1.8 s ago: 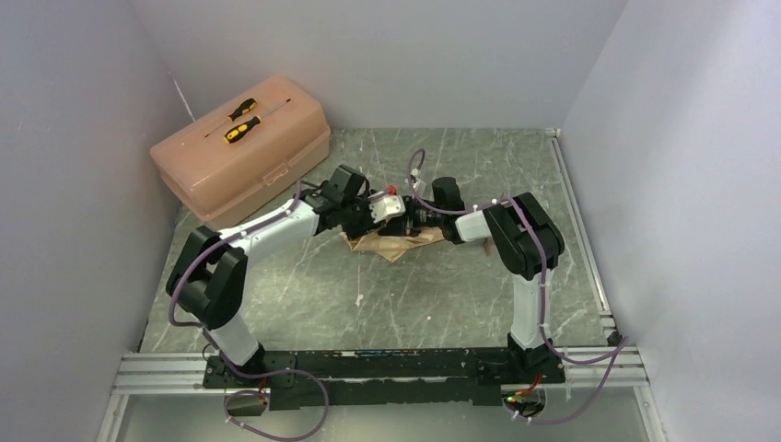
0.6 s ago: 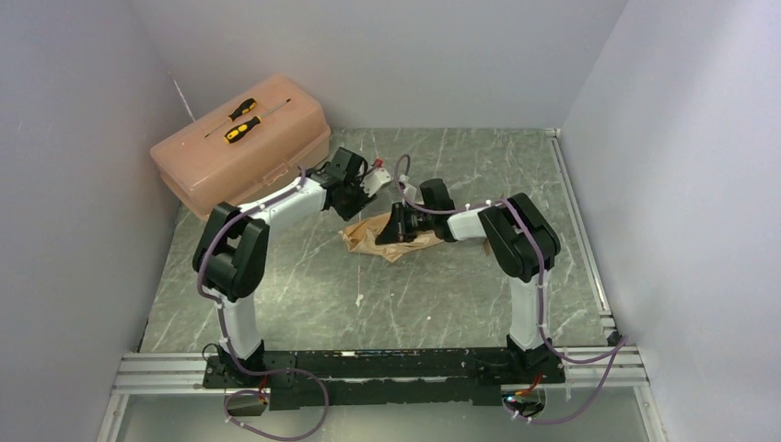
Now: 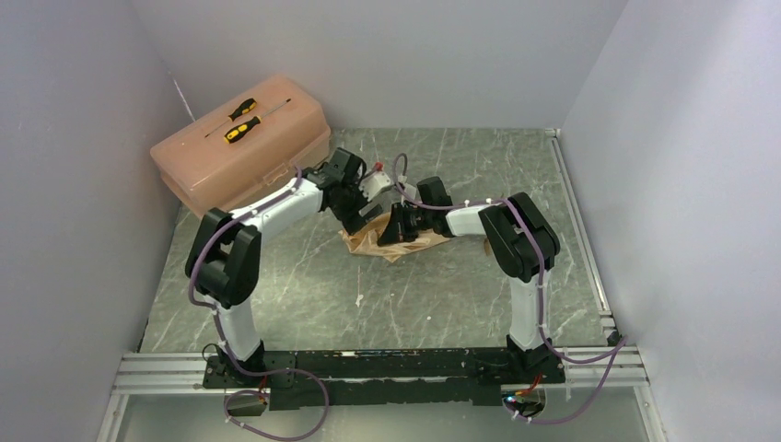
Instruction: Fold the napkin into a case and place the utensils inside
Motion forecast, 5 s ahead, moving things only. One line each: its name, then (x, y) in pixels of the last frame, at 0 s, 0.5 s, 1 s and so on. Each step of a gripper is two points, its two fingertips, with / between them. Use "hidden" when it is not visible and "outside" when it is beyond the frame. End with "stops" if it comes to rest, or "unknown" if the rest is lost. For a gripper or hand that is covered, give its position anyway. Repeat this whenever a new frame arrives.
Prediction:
robot's left gripper: (344, 204)/(361, 229) (346, 218)/(358, 232) (352, 232)/(352, 232) (365, 231)/(365, 231) (365, 229)/(365, 229) (364, 232)/(364, 232) (367, 226)/(367, 226) (366, 234)/(366, 235) stops
robot's right gripper: (379, 243)/(379, 243) (377, 243)/(378, 243) (378, 241)/(379, 242) (379, 239)/(379, 239) (375, 240)/(375, 240) (372, 233)/(372, 233) (371, 236)/(372, 236) (369, 234)/(369, 234) (362, 230)/(363, 231) (366, 220)/(370, 223) (426, 190)/(428, 190)

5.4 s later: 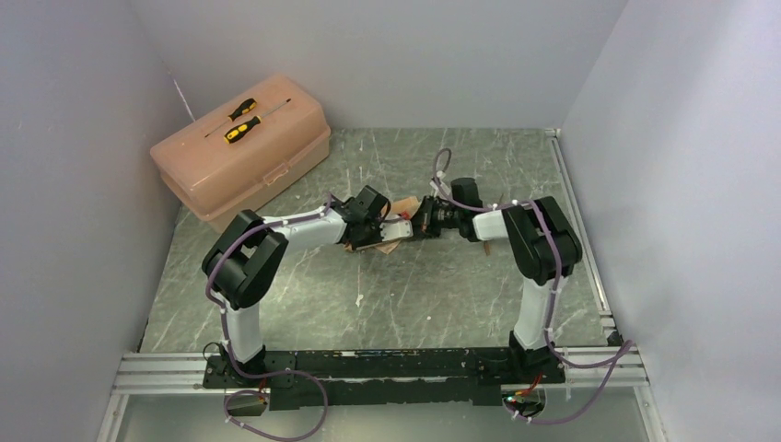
robot's right gripper: (400, 231)/(400, 231) (394, 208)/(394, 208) (406, 222)/(415, 219) (385, 259)/(395, 249) (373, 255)/(382, 246) (375, 248)/(380, 244) (377, 246)/(377, 246) (369, 252)/(370, 252) (373, 253)/(382, 246) (373, 250)/(382, 241) (371, 243)/(371, 243)

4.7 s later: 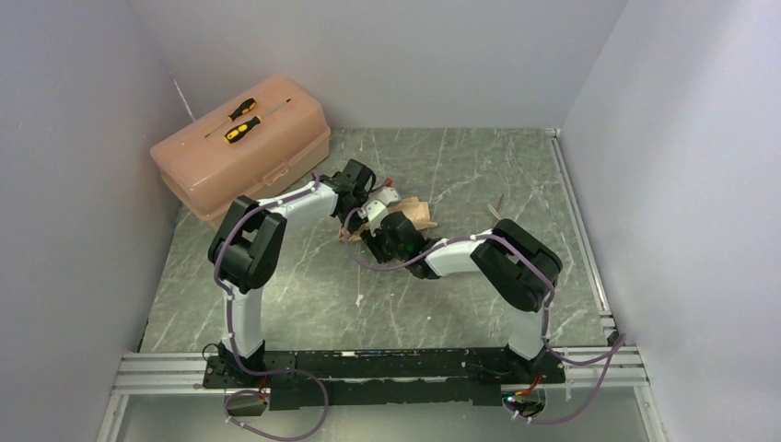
tan cloth napkin: (389, 221) (389, 221) (386, 228) (383, 240) (384, 237) (385, 227) (387, 232) (390, 240) (395, 248) stops
robot's right gripper: (369, 247)/(378, 239) (369, 245)/(369, 245) (361, 247)/(361, 247) (357, 246)/(357, 246) (376, 234)/(376, 234) (376, 239)/(376, 239) (378, 249)/(378, 249) (372, 246)/(372, 246) (372, 252)/(372, 252) (368, 254)/(368, 254) (371, 244)/(371, 244)

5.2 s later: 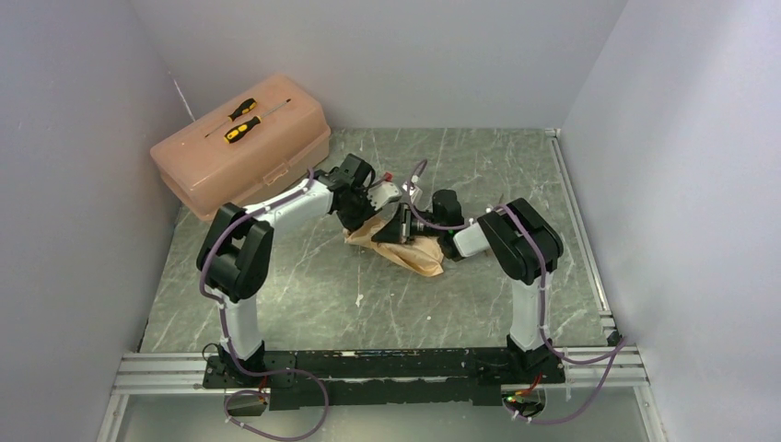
tan cloth napkin: (399, 248) (399, 246) (400, 242) (402, 240) (403, 238) (404, 236) (405, 234) (408, 232) (407, 231) stops
robot's left gripper: (360, 228)/(360, 228) (364, 237)/(364, 237) (364, 238)/(364, 238) (366, 237)/(366, 237) (371, 240)/(372, 242) (371, 243)/(371, 246) (376, 239)/(376, 240) stops
robot's right gripper: (372, 238)/(372, 238) (370, 237)/(370, 237) (375, 237)/(375, 237) (374, 236)/(374, 236) (374, 236)/(374, 236) (374, 235)/(374, 235) (396, 213)/(403, 217) (440, 223)/(451, 226) (413, 264)/(425, 267) (413, 236)/(421, 238) (407, 227)/(411, 229)

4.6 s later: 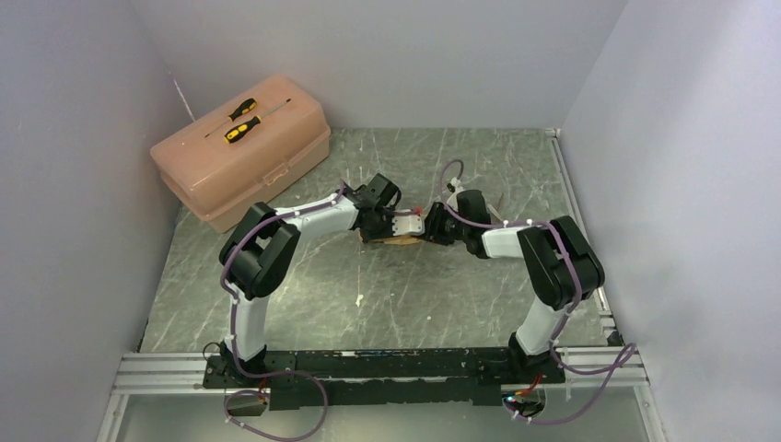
tan cloth napkin: (404, 230) (402, 227) (399, 227) (399, 227) (399, 227) (396, 226) (389, 225) (382, 225) stops
robot's left gripper: (376, 239)/(376, 239) (377, 238)/(377, 238) (377, 237)/(377, 237) (377, 237)/(377, 237) (377, 237)/(377, 237) (376, 236)/(376, 237) (373, 235)/(374, 239) (349, 222)/(351, 230) (324, 211)/(324, 243) (367, 219)/(352, 245) (378, 222)/(360, 244)
robot's right gripper: (413, 233)/(419, 235) (403, 227)/(406, 229) (397, 230)/(401, 233) (405, 224)/(406, 225) (401, 222)/(404, 222) (392, 223)/(393, 223) stops

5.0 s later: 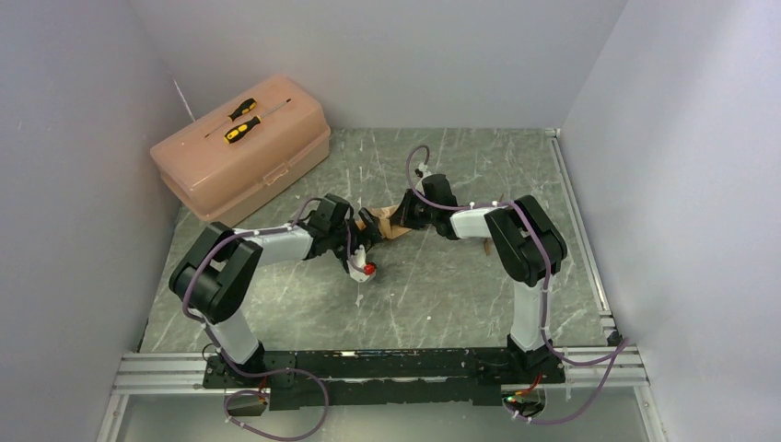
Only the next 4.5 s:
tan cloth napkin: (382, 223) (393, 222) (395, 221) (381, 218) (377, 236) (367, 239) (370, 240) (372, 243) stops
robot's left gripper: (379, 222)/(360, 243) (379, 218)/(367, 231) (373, 226)/(373, 226) (354, 232)/(354, 233) (354, 234)/(354, 235) (353, 229)/(353, 230) (354, 229)/(354, 230) (355, 229)/(354, 230) (354, 224)/(354, 225) (353, 240)/(353, 241)
robot's right gripper: (390, 222)/(390, 222) (393, 222)/(393, 222) (406, 215)/(413, 215) (405, 221)/(413, 210) (369, 238)/(369, 222) (369, 251)/(366, 229) (373, 221)/(371, 194) (365, 241)/(355, 227) (374, 252)/(362, 241) (381, 229)/(374, 228)

